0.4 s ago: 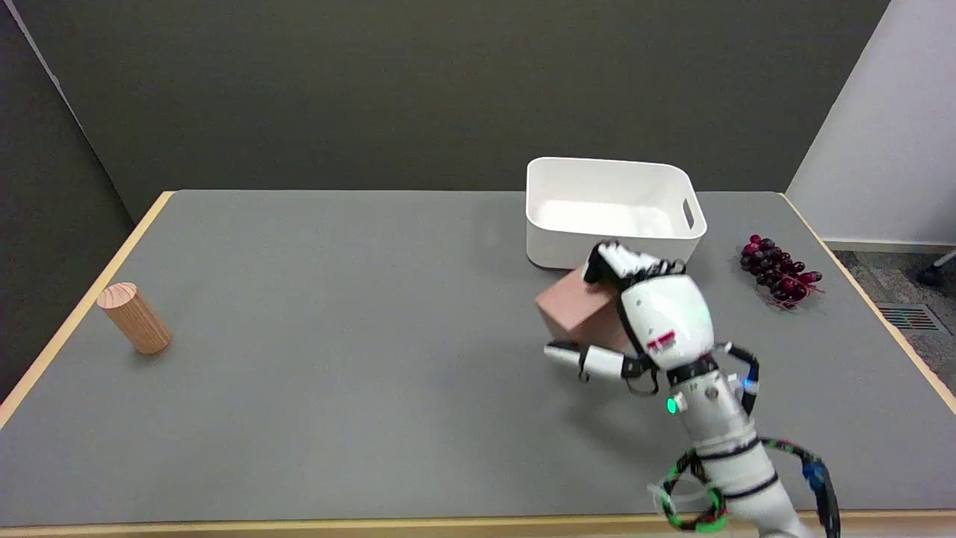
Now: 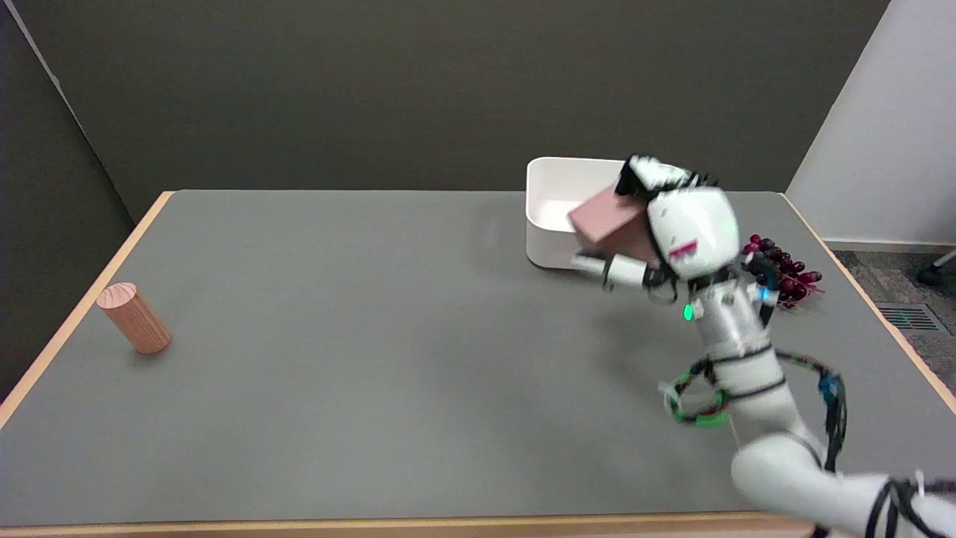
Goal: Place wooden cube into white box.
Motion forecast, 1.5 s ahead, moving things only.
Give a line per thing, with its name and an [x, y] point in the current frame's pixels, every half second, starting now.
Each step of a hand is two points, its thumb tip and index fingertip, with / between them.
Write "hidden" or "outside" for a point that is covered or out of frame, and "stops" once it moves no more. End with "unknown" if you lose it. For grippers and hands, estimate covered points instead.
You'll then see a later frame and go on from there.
wooden cube: [617, 227] [656, 152] [648, 182] [654, 207]
five-fingered robot hand: [575, 260]/[620, 190] [618, 173]/[662, 118] [614, 187]/[653, 146] [627, 140]/[668, 94]

